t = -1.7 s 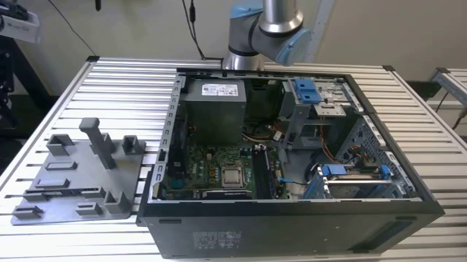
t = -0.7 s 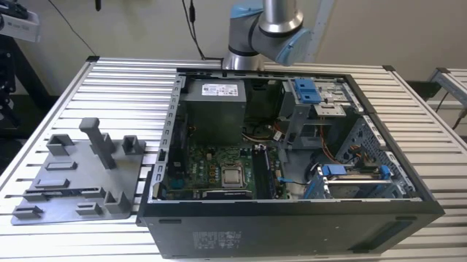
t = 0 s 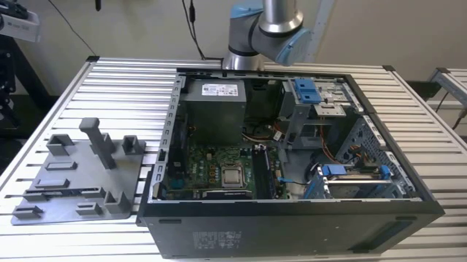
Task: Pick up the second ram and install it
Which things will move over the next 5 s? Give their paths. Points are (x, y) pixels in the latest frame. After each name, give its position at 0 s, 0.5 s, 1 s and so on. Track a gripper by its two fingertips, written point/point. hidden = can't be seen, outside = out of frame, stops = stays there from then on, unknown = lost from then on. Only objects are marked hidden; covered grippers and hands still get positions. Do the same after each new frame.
gripper: (13, 128)/(13, 128) (15, 125)/(10, 132) (18, 120)/(6, 136) (18, 120)/(6, 136) (18, 120)/(6, 136) (18, 120)/(6, 136) (20, 120)/(9, 136) (22, 123)/(11, 139) (25, 126)/(14, 142) (26, 129)/(16, 145) (28, 131)/(18, 147)

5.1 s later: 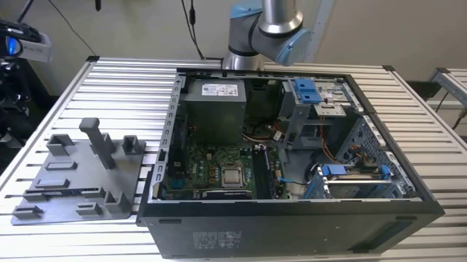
gripper: (28, 131)/(19, 147) (30, 134)/(21, 150) (33, 137)/(24, 153) (35, 140)/(27, 156) (37, 142)/(29, 158) (39, 144)/(31, 160) (40, 146)/(33, 162) (42, 148)/(35, 164) (44, 150)/(37, 166) (46, 153)/(39, 168) (48, 156)/(42, 171)

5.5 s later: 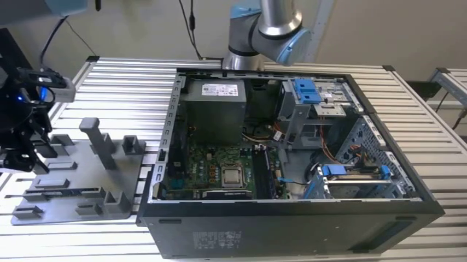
gripper: (50, 158)/(44, 174) (52, 161)/(45, 176) (53, 164)/(47, 179) (55, 167)/(49, 183) (57, 171)/(51, 186) (58, 174)/(53, 189) (60, 176)/(55, 191) (62, 179)/(58, 194) (64, 181)/(60, 196) stops

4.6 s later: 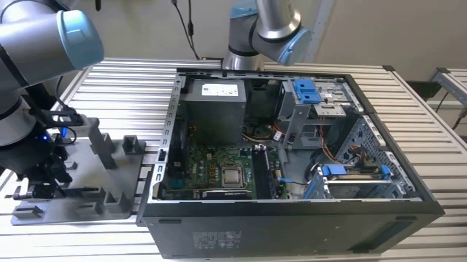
RAM stick: (63, 193) (63, 193) (63, 193) (63, 193) (63, 193) (63, 192) (63, 191) (63, 191) (62, 191) (61, 190) (57, 185)
gripper: (66, 183)/(62, 198) (66, 184)/(62, 198) (67, 184)/(62, 199) (67, 185)/(62, 199) (67, 186)/(63, 200) (67, 188)/(64, 199) (66, 192)/(65, 194) (66, 192)/(65, 194) (66, 192)/(65, 194) (64, 191)/(64, 193) (61, 187)/(60, 189)

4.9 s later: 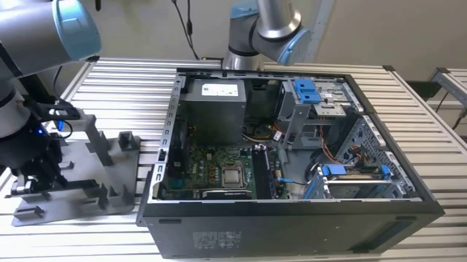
RAM stick: (58, 186) (55, 180) (53, 176) (52, 176) (51, 175) (50, 174) (50, 173) (49, 172) (48, 170) (46, 167) (44, 164)
gripper: (62, 188)/(61, 190) (56, 182)/(56, 184) (53, 178)/(52, 180) (51, 176)/(50, 178) (51, 175)/(50, 177) (50, 174)/(49, 176) (49, 174)/(48, 176) (49, 174)/(48, 176) (47, 172)/(46, 174) (45, 169)/(44, 171) (43, 165)/(42, 167)

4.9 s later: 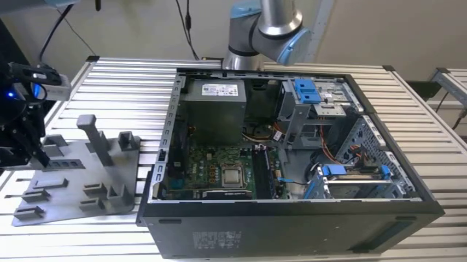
RAM stick: (45, 165) (43, 160) (42, 156) (41, 151) (40, 147) (39, 144) (37, 139) (35, 135) (32, 130) (28, 126) (25, 122)
gripper: (43, 166)/(42, 168) (41, 162)/(40, 164) (40, 157)/(39, 159) (39, 153)/(38, 155) (40, 150)/(39, 152) (36, 145)/(35, 147) (32, 141)/(31, 143) (28, 136)/(27, 138) (25, 131)/(23, 133) (21, 127)/(20, 129) (17, 123)/(16, 125)

